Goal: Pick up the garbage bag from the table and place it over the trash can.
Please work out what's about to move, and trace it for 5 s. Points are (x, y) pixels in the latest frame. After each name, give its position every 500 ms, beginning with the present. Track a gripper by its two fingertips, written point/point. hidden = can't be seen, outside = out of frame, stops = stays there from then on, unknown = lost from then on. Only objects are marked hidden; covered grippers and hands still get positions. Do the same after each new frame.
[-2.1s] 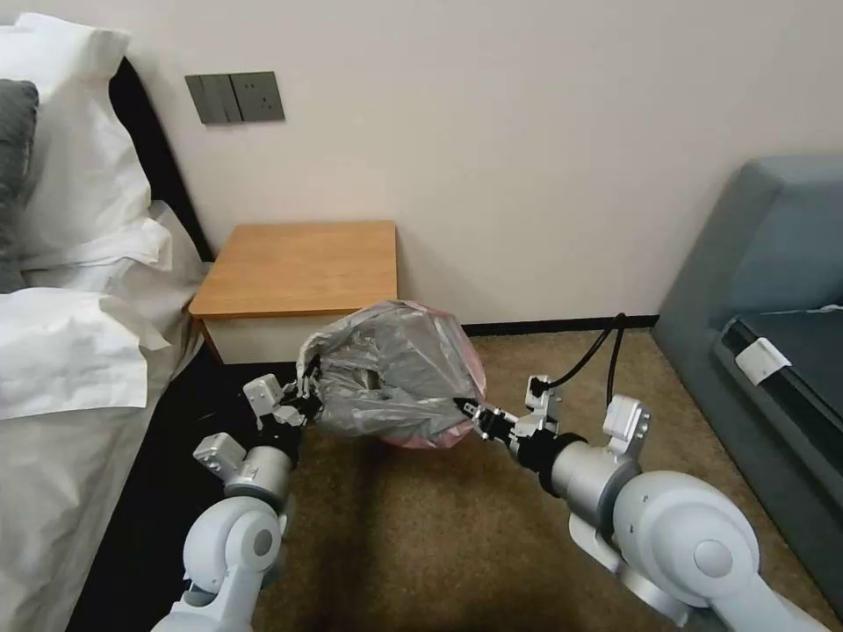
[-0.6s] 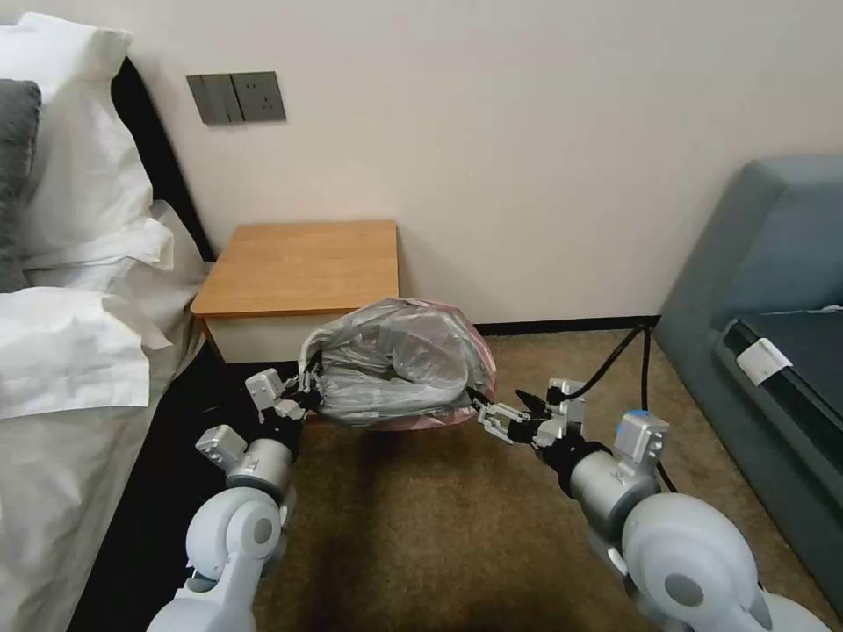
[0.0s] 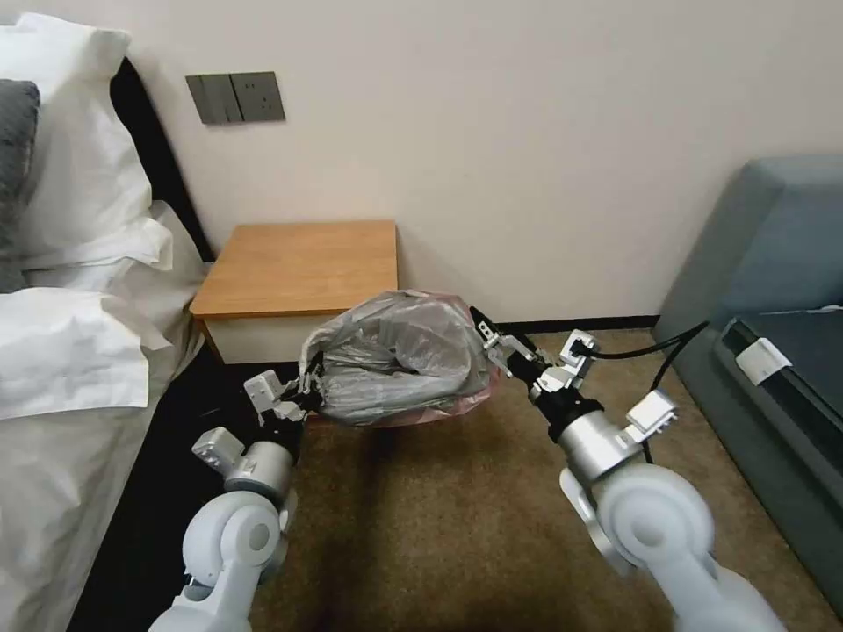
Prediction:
gray garbage bag: (399, 359) (402, 357) (403, 354) (405, 354) (408, 354) (411, 355) (413, 355) (406, 354) (399, 356) (403, 381) (408, 386)
small rectangular trash can: (394, 369) (397, 366) (399, 364) (403, 363) (405, 363) (408, 361) (410, 360) (400, 357) (392, 360) (403, 384) (408, 390)
robot's left gripper: (317, 354)/(320, 353) (321, 355)/(324, 353) (323, 354)/(326, 352) (328, 354)/(331, 352) (330, 355)/(333, 354) (334, 353)/(336, 351) (340, 349)/(342, 347) (335, 345)/(337, 343) (317, 348)/(320, 346) (334, 358)/(337, 358) (341, 360)/(345, 360)
robot's right gripper: (508, 329)/(473, 312) (498, 326)/(473, 306) (488, 321)/(468, 306) (481, 312)/(473, 307) (479, 304)/(479, 304) (499, 305)/(499, 305) (497, 312)/(497, 312) (502, 325)/(494, 320) (523, 335)/(498, 324) (474, 308)/(428, 354) (405, 349)/(387, 384)

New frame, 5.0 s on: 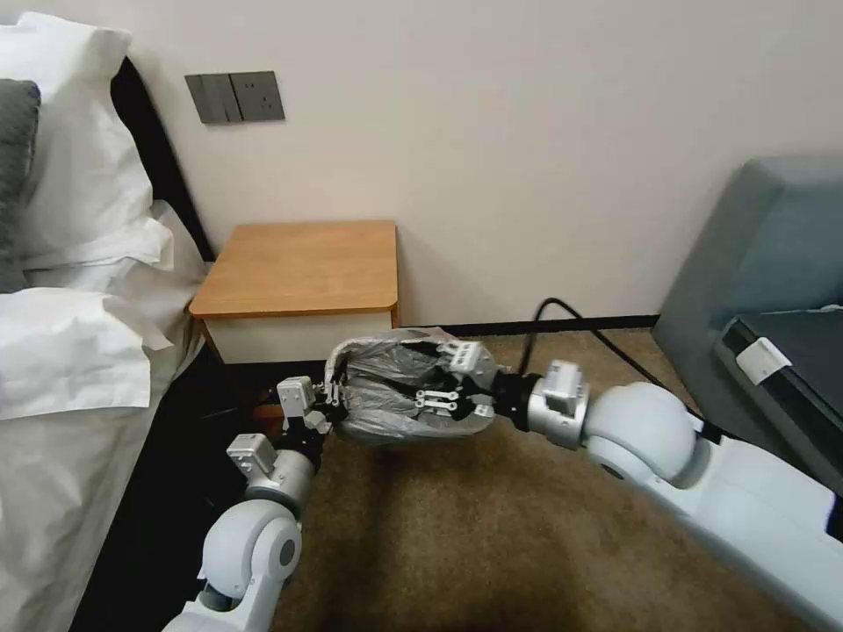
gray garbage bag: (408, 386) (410, 388) (410, 385) (410, 383) (414, 388) (418, 391) (420, 392) (420, 393) (416, 396) (412, 398) (407, 409)
small rectangular trash can: (408, 390) (410, 392) (410, 389) (410, 387) (414, 392) (417, 395) (419, 396) (419, 397) (416, 400) (412, 402) (407, 413)
robot's left gripper: (341, 360)/(345, 360) (342, 361)/(345, 361) (338, 359)/(341, 359) (340, 355)/(343, 354) (344, 351)/(348, 351) (350, 349)/(354, 349) (354, 346)/(358, 347) (350, 348)/(354, 348) (346, 358)/(349, 358) (343, 366)/(346, 366) (336, 378)/(339, 377)
robot's right gripper: (405, 349)/(387, 384) (378, 384)/(378, 385) (373, 383)/(372, 383) (378, 382)/(378, 383) (385, 382)/(385, 383) (386, 382)/(386, 382) (394, 383)/(394, 383) (395, 381)/(395, 381) (393, 384)/(393, 384) (407, 372)/(407, 372) (474, 313)/(461, 321)

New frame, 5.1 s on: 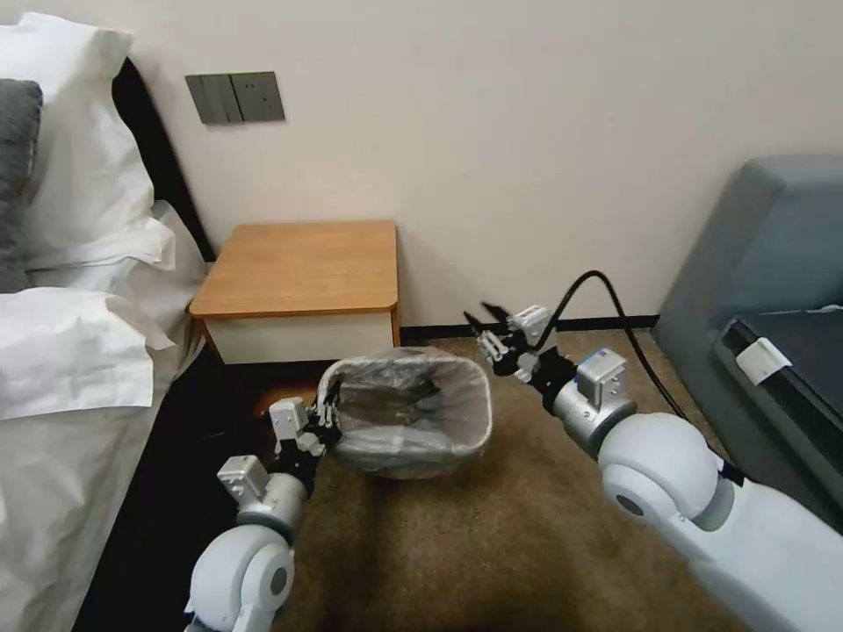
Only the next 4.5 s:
gray garbage bag: (406, 411) (402, 465) (413, 488) (414, 495) (414, 495) (415, 491) stops
small rectangular trash can: (406, 415) (402, 469) (413, 492) (414, 497) (414, 498) (415, 494) stops
robot's left gripper: (334, 382)/(338, 381) (328, 438)/(332, 437) (343, 457)/(346, 457) (344, 467)/(347, 466) (346, 467)/(349, 466) (345, 469)/(352, 467) (330, 469)/(363, 460) (311, 466)/(365, 453) (235, 412)/(299, 406) (236, 421)/(306, 417)
robot's right gripper: (482, 307)/(466, 316) (523, 307)/(472, 328) (538, 312)/(477, 336) (537, 316)/(476, 338) (538, 317)/(477, 339) (540, 316)/(479, 338) (540, 316)/(478, 337) (540, 313)/(479, 334) (591, 356)/(527, 365) (642, 414)/(573, 415)

